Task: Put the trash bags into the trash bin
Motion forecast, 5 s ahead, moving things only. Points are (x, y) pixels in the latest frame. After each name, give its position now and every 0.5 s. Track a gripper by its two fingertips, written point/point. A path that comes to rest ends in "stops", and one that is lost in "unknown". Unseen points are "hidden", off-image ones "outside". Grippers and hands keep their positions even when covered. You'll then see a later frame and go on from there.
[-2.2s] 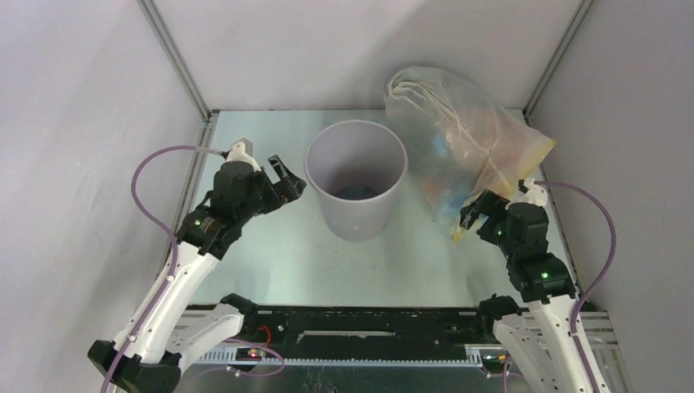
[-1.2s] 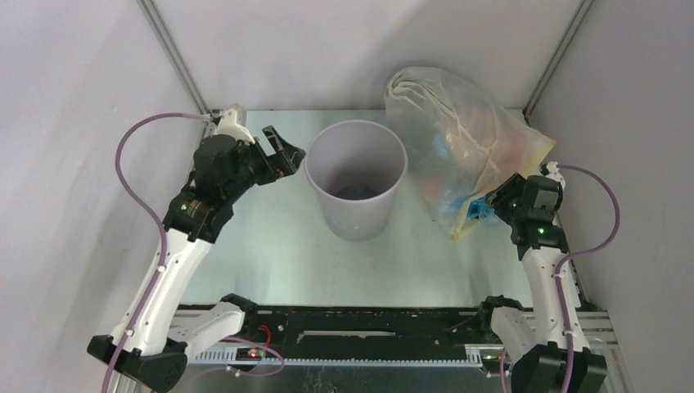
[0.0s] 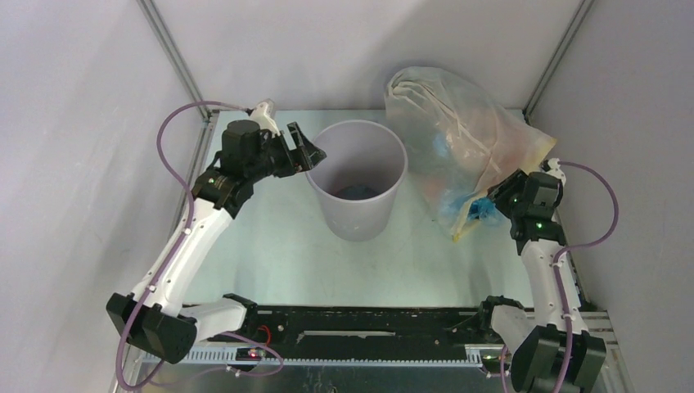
pale grey trash bin: (356, 178) (356, 178) (356, 178) (356, 178) (356, 178) (356, 178) (356, 178) (356, 178) (356, 178) (351, 171) (341, 154)
red trash bag: (478, 147) (478, 147) (478, 147) (478, 147) (481, 147) (486, 151) (491, 157) (482, 178) (445, 224) (404, 246) (389, 237)
blue trash bag: (472, 207) (472, 207) (472, 207) (472, 207) (472, 207) (473, 211) (475, 216) (476, 220) stops
robot's left gripper: (301, 159)/(324, 153) (302, 159)/(324, 153) (304, 158)/(326, 153) (303, 163)/(325, 158) (303, 164)/(325, 158) (303, 164)/(325, 159) (305, 172)/(326, 166) (305, 177)/(326, 173) (292, 167)/(315, 158) (309, 153)/(312, 152) (287, 120)/(287, 120)
robot's right gripper: (491, 189)/(502, 198) (498, 194)/(512, 206) (506, 196)/(520, 208) (498, 200)/(506, 208) (496, 194)/(497, 195) (506, 191)/(506, 191) (499, 171)/(499, 171) (455, 144)/(455, 144) (415, 165)/(415, 165) (410, 189)/(410, 189) (372, 187)/(372, 187)

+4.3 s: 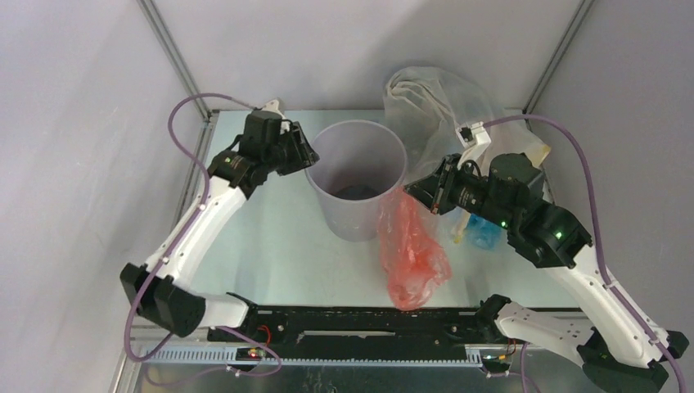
pale grey trash bin: (356, 178) (345, 161) (335, 144) stops
red trash bag: (410, 250) (395, 241) (381, 232) (385, 228) (392, 224) (395, 224) (392, 225) (383, 225) (366, 226) (353, 227) (347, 228)
robot's left gripper: (303, 161)/(317, 156) (294, 132)/(294, 132) (284, 122)/(304, 112) (288, 152)/(314, 142) (338, 184)/(358, 183) (374, 179)/(392, 182) (387, 181)/(401, 184) (380, 181)/(380, 181) (330, 192)/(330, 192) (301, 203)/(301, 203) (291, 210)/(291, 210)
robot's right gripper: (406, 186)/(406, 186) (398, 188)/(398, 188) (351, 198)/(370, 187) (410, 216)/(434, 213) (395, 224)/(417, 220) (389, 222)/(405, 216) (378, 222)/(390, 215) (364, 230)/(377, 220) (375, 230)/(392, 217) (398, 230)/(413, 223) (383, 238)/(396, 230)

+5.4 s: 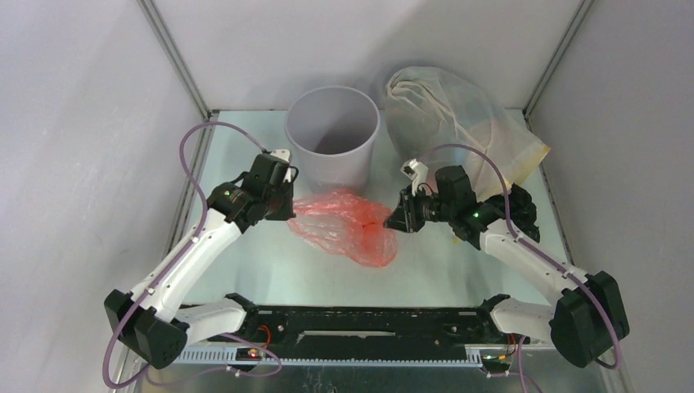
red trash bag: (347, 226) (363, 199) (333, 125) (314, 103) (317, 104) (319, 115) (322, 122) (322, 135) stops
robot's left gripper: (290, 210)/(290, 210) (307, 178)/(307, 178) (258, 106)/(258, 106) (236, 78)/(236, 78) (239, 89)/(239, 89) (234, 114)/(234, 114) (234, 116)/(234, 116) (249, 141)/(249, 141) (261, 130)/(261, 130) (262, 137)/(262, 137) (263, 141)/(263, 141)
robot's right gripper: (384, 223)/(385, 223) (392, 182)/(392, 182) (379, 98)/(379, 98) (353, 77)/(353, 77) (367, 77)/(367, 77) (370, 102)/(370, 102) (381, 93)/(381, 93) (380, 112)/(380, 112) (375, 109)/(389, 110) (354, 118)/(370, 118) (366, 124)/(373, 123)

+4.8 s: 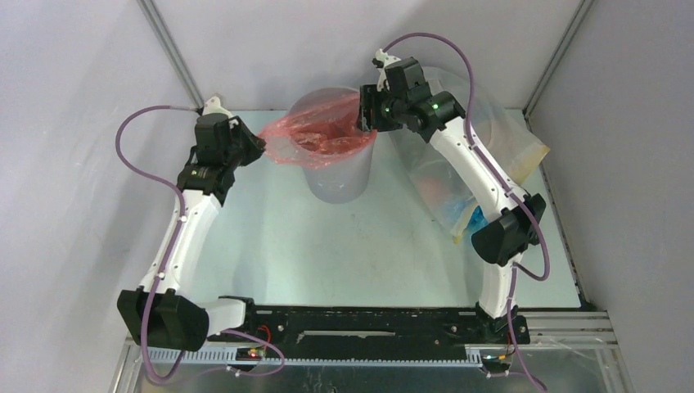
pale grey trash bin: (334, 142) (334, 142) (334, 142) (334, 142) (333, 139) (332, 138) (332, 138) (331, 141) (330, 145) (330, 150) (350, 181)
red trash bag: (323, 131) (323, 131) (326, 130) (331, 129) (333, 125) (333, 123) (333, 121) (332, 123) (332, 127) (331, 131) (349, 165)
robot's left gripper: (263, 141)/(263, 141) (262, 141)/(262, 141) (261, 142)/(261, 142) (261, 147)/(261, 147) (276, 153)/(276, 153) (272, 149)/(272, 149) (272, 141)/(272, 141) (275, 139)/(275, 139) (283, 137)/(283, 137) (292, 138)/(292, 138) (307, 162)/(307, 162)
robot's right gripper: (358, 125)/(375, 123) (369, 124)/(375, 123) (373, 128)/(373, 128) (396, 144)/(396, 144) (385, 142)/(385, 142) (390, 129)/(402, 127) (377, 82)/(395, 77) (367, 100)/(386, 99) (367, 115)/(378, 115) (372, 121)/(375, 122) (395, 156)/(398, 156)

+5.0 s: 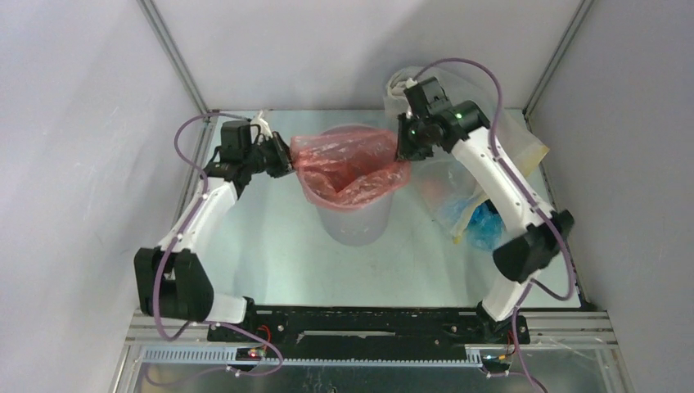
robot's left gripper: (308, 163)/(308, 163) (307, 175)/(307, 175) (305, 173)/(305, 173) (303, 170)/(303, 170) (303, 171)/(303, 171) (303, 163)/(303, 163) (303, 166)/(303, 166) (311, 185)/(311, 185) stops
robot's right gripper: (397, 159)/(400, 159) (405, 160)/(426, 162) (387, 123)/(402, 121) (383, 137)/(397, 135) (393, 143)/(393, 143) (398, 124)/(398, 124) (397, 129)/(397, 129) (401, 149)/(401, 149) (408, 125)/(425, 127) (373, 137)/(400, 151) (375, 150)/(388, 162)

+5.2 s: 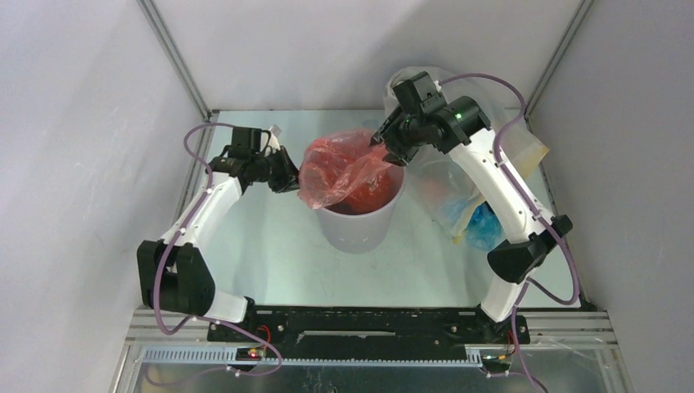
robot's left gripper: (310, 184)/(310, 184) (309, 186)/(309, 186) (309, 185)/(309, 185) (310, 186)/(310, 186) (309, 192)/(309, 192) (309, 201)/(309, 201) (310, 202)/(310, 202) (310, 203)/(310, 203) (305, 203)/(309, 200) (291, 210)/(300, 200) (302, 227)/(301, 210)
robot's right gripper: (372, 145)/(385, 157) (379, 150)/(381, 152) (378, 150)/(383, 154) (393, 158)/(393, 158) (409, 182)/(409, 182) (410, 200)/(410, 200) (396, 218)/(396, 218) (408, 220)/(416, 226) (407, 190)/(415, 205) (408, 188)/(410, 203) (405, 194)/(405, 205)

